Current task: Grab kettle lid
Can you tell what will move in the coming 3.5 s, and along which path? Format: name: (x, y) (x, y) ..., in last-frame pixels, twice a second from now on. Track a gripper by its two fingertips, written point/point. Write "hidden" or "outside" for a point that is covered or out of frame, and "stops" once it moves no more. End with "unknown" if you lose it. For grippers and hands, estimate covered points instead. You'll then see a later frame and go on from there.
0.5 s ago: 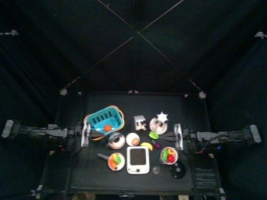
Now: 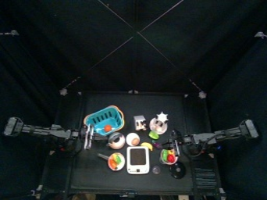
robot's right gripper: (159, 146)/(159, 146) (163, 159)/(163, 158) (162, 157)/(162, 152) (163, 161)/(163, 154) (159, 169)/(160, 162) (156, 174)/(157, 166) (157, 175)/(157, 168) (156, 175)/(157, 169)

